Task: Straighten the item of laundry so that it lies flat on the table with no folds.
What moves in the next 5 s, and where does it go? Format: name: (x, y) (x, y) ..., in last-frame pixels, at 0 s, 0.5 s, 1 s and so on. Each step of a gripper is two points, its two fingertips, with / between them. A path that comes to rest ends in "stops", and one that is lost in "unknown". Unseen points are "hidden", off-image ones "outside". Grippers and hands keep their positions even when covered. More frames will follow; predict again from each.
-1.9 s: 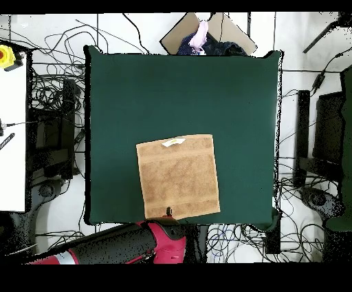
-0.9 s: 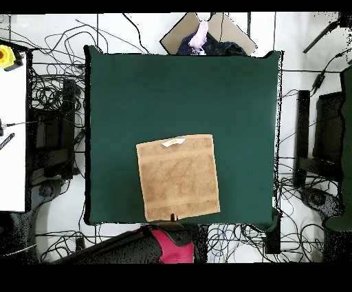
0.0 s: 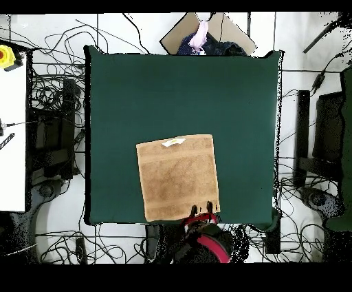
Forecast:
gripper: (196, 208)/(206, 204) (206, 195)/(217, 195) (213, 175)/(223, 179) (212, 161)/(223, 164) (180, 152)/(191, 153) (156, 144)/(167, 144) (159, 135)/(170, 136) (174, 132)/(185, 134) (180, 140)/(190, 142) (181, 151)/(191, 152) (177, 158)/(187, 159)

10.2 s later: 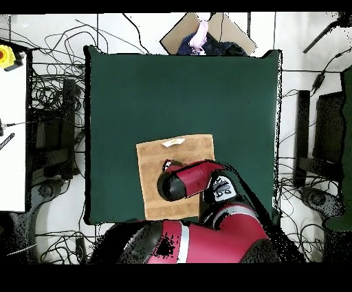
gripper: (173, 162)/(182, 165) (173, 162)/(182, 165) (173, 162)/(182, 164) (174, 161)/(183, 164) (178, 153)/(187, 157) (182, 145)/(191, 150) (180, 143)/(189, 146) (190, 140)/(199, 140) (197, 129)/(207, 128) (185, 136)/(195, 135) (171, 147)/(180, 146)

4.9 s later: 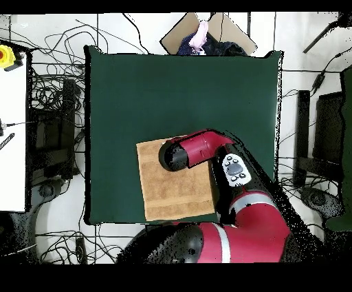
gripper: (176, 144)/(186, 143) (162, 150)/(171, 148) (160, 152)/(170, 150) (165, 154)/(174, 152) (167, 155)/(176, 154) stops

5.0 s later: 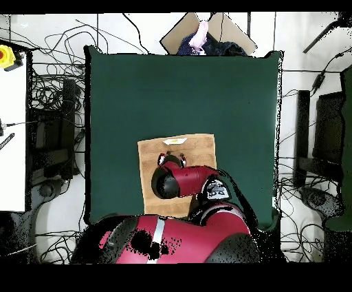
gripper: (169, 154)/(178, 155) (169, 153)/(178, 155) (169, 152)/(178, 154) (169, 152)/(178, 154) (169, 153)/(178, 154) (171, 145)/(180, 146) (175, 132)/(185, 133) (178, 122)/(188, 123) (179, 128)/(189, 129) (180, 143)/(189, 145) (180, 147)/(190, 148)

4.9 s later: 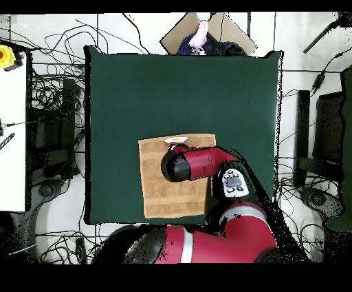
gripper: (179, 147)/(189, 148) (181, 145)/(189, 142) (174, 142)/(175, 133) (155, 138)/(155, 129) (170, 140)/(172, 132) (188, 148)/(190, 139) (184, 146)/(186, 138) (184, 144)/(186, 136) (192, 138)/(197, 130) (194, 141)/(201, 135) (191, 140)/(200, 137)

